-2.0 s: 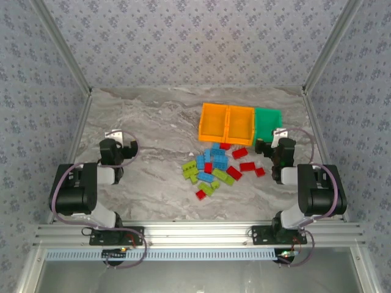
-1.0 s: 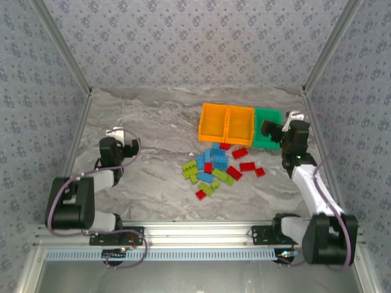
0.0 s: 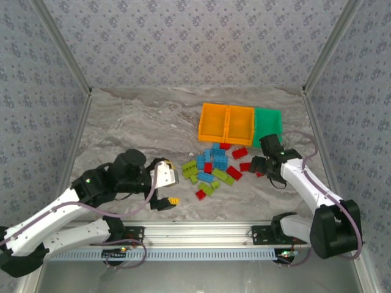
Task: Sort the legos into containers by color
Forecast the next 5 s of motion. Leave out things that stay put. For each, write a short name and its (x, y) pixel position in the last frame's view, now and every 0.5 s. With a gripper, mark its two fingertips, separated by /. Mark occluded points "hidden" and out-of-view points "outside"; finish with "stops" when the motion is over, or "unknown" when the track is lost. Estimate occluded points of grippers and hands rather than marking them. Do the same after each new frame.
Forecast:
small red square brick: (260, 172) (259, 172) (258, 170) (264, 159) hidden (269, 133) stops
green rectangular brick: (189, 165) (189, 165) (189, 165) (189, 165) (189, 165) (189, 165) hidden hidden hidden hidden (206, 122)
robot's left gripper: (174, 171)/(178, 199) (174, 177)/(177, 203) (171, 178)/(175, 204) (170, 175)/(175, 202) (166, 160)/(179, 183) (162, 152)/(184, 159) (172, 162)/(192, 164) (179, 159)/(191, 163) (183, 160)/(196, 165) (186, 159)/(192, 161) (195, 136)/(201, 137)
robot's right gripper: (255, 169)/(276, 176) (254, 173)/(269, 177) (251, 171)/(259, 172) (265, 145)/(271, 148) (266, 118)/(273, 121) (269, 111)/(280, 117) (225, 171)/(238, 169) (221, 179)/(236, 177) (222, 177)/(236, 175) (222, 176)/(237, 175) (227, 169)/(243, 169)

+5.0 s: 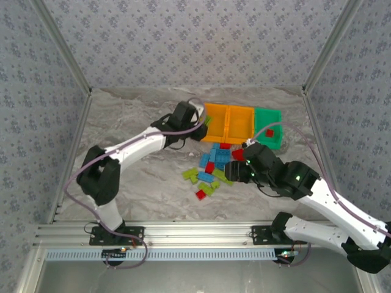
narrow blue brick: (213, 155) (213, 155) (213, 155) (213, 155) (213, 155) (212, 155) (211, 153) (229, 131) (237, 124) (234, 122) (234, 122)
robot's left gripper: (199, 129)/(204, 130) (206, 118)/(217, 121) (187, 121)/(203, 132) (157, 162)/(169, 186) (158, 165)/(170, 188) (159, 165)/(171, 187) (159, 165)/(171, 188) (161, 169)/(171, 193) (163, 169)/(173, 192) (166, 171)/(175, 194) (166, 171)/(175, 195)
robot's right gripper: (228, 169)/(243, 169) (239, 169)/(254, 171) (230, 166)/(247, 168) (209, 152)/(219, 153) (209, 153)/(216, 153) (207, 151)/(215, 152) (209, 150)/(213, 150) (231, 122)/(234, 122) (236, 114)/(244, 116) (251, 140)/(266, 145) (236, 162)/(257, 163)

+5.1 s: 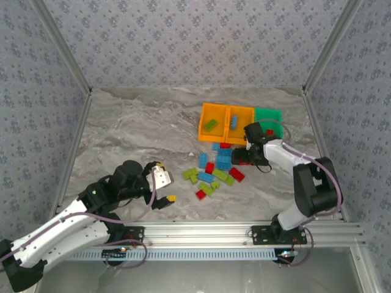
red rectangular brick: (245, 161) hidden hidden (264, 126) stops
blue rectangular brick: (203, 161) (203, 161) (203, 161) (203, 161) (203, 161) (203, 161) (202, 161) (211, 149) (230, 134) (239, 129) (235, 131)
robot's left gripper: (166, 171)/(175, 195) (166, 171)/(175, 195) (160, 166)/(171, 190) (159, 165)/(171, 188) (156, 152)/(175, 167) (185, 151)/(206, 152) (196, 157)/(208, 157) (201, 153)/(207, 153) (238, 104)/(244, 105) (234, 108)/(244, 110) (222, 121)/(233, 131)
robot's right gripper: (236, 161)/(256, 162) (242, 160)/(254, 161) (268, 128)/(279, 135) (265, 111)/(279, 123) (248, 131)/(265, 139) (225, 174)/(244, 172) (228, 173)/(248, 173) (232, 169)/(253, 170) (244, 162)/(266, 166) (249, 164)/(271, 169) (235, 166)/(258, 170)

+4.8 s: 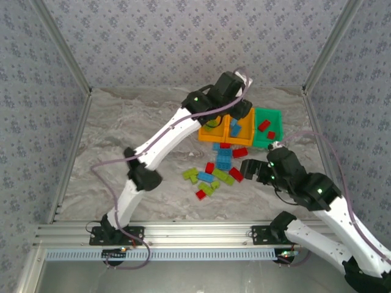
small green square brick: (215, 184) (215, 184) hidden hidden hidden hidden (211, 117) stops
robot's left gripper: (235, 100)/(246, 106) (180, 145)/(195, 165) (156, 168)/(168, 193) (161, 173)/(170, 198) stops
robot's right gripper: (244, 166)/(267, 170) (222, 174)/(244, 174) (209, 184)/(223, 182) (214, 182)/(221, 182) (214, 122)/(221, 122) (208, 116)/(220, 116) (203, 155)/(216, 151) (197, 197)/(209, 190) (196, 196)/(203, 191) (197, 186)/(203, 184) (256, 133)/(262, 135)

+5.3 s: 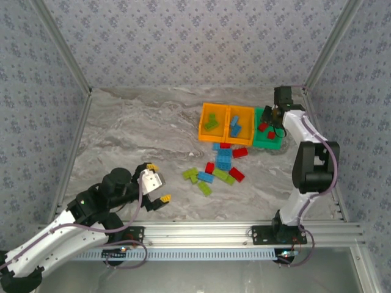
small green square brick: (194, 179) (194, 179) (194, 179) hidden hidden hidden hidden (219, 121) stops
robot's left gripper: (159, 171)/(170, 194) (155, 167)/(170, 187) (164, 169)/(184, 165) (182, 181)/(200, 177) (186, 182)/(193, 180) (192, 166)/(196, 165) (212, 115)/(218, 114) (204, 119)/(213, 120) (158, 149)/(171, 165) (149, 167)/(162, 189) (149, 166)/(163, 189)
robot's right gripper: (265, 118)/(271, 121) (263, 118)/(277, 125) (230, 175)/(249, 175) (236, 177)/(256, 178) (237, 177)/(257, 179) (231, 174)/(250, 176) (241, 174)/(260, 178) (241, 174)/(261, 179) (213, 181)/(233, 187) (193, 176)/(215, 181) (195, 178)/(216, 181)

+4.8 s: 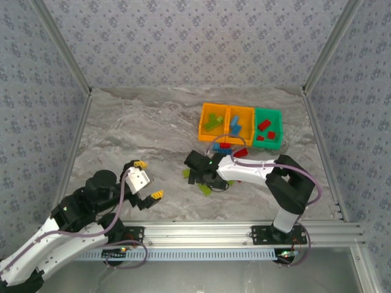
green rectangular brick: (190, 173) (190, 173) (190, 173) (190, 173) (190, 173) (190, 173) (190, 174) hidden hidden (213, 123) (216, 129)
robot's left gripper: (149, 167)/(162, 190) (149, 167)/(162, 190) (153, 171)/(165, 196) (164, 164)/(175, 188) (156, 163)/(176, 172) (166, 175)/(187, 170) (180, 173)/(198, 167) (182, 173)/(192, 170) (197, 131)/(208, 128) (203, 110)/(219, 108) (167, 119)/(186, 127)
robot's right gripper: (196, 179)/(217, 183) (199, 177)/(216, 180) (204, 178)/(218, 180) (234, 140)/(246, 146) (235, 112)/(252, 120) (224, 138)/(245, 139) (218, 177)/(240, 174) (216, 177)/(237, 174) (225, 167)/(246, 168) (233, 169)/(254, 172) (212, 179)/(233, 178)

